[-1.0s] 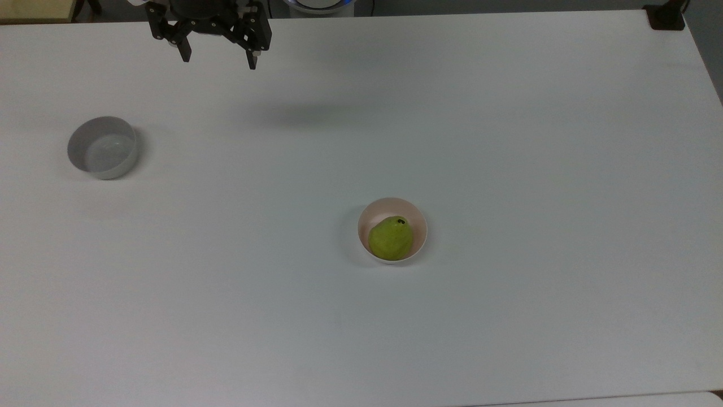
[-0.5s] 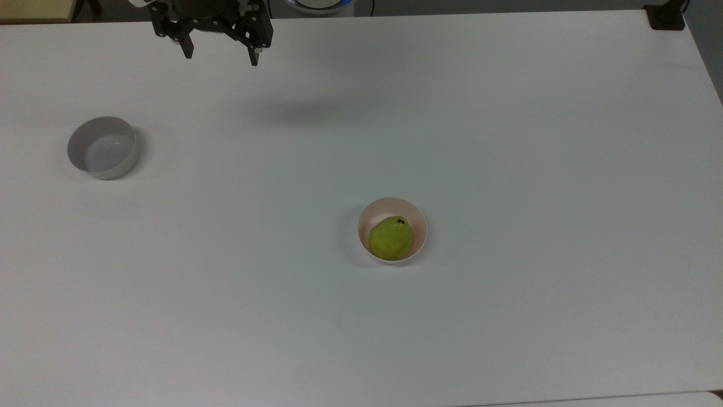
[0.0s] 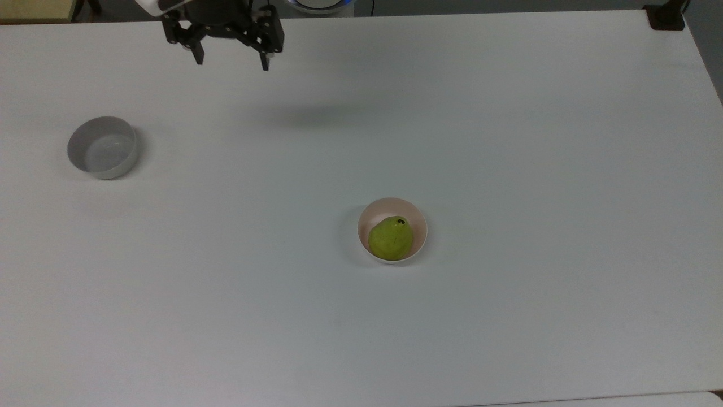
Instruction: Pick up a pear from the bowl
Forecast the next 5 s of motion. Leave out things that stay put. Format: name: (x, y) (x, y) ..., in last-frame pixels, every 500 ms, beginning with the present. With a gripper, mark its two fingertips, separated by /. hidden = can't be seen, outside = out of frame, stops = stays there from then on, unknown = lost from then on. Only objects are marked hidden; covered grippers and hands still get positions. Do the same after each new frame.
green pear: (391, 237) (391, 237) (391, 237) (391, 237) (391, 237) (387, 240) (387, 236) (358, 217) (278, 179) (258, 175) (263, 188)
gripper: (203, 58)/(262, 64) (279, 113)/(338, 121) (342, 165)/(398, 174) (366, 206)/(419, 213) (366, 220)/(416, 228) (370, 226)/(407, 231) (371, 227)/(408, 232) (353, 205)/(396, 212) (263, 157)/(306, 166) (230, 154)/(269, 162) (248, 175)/(284, 181)

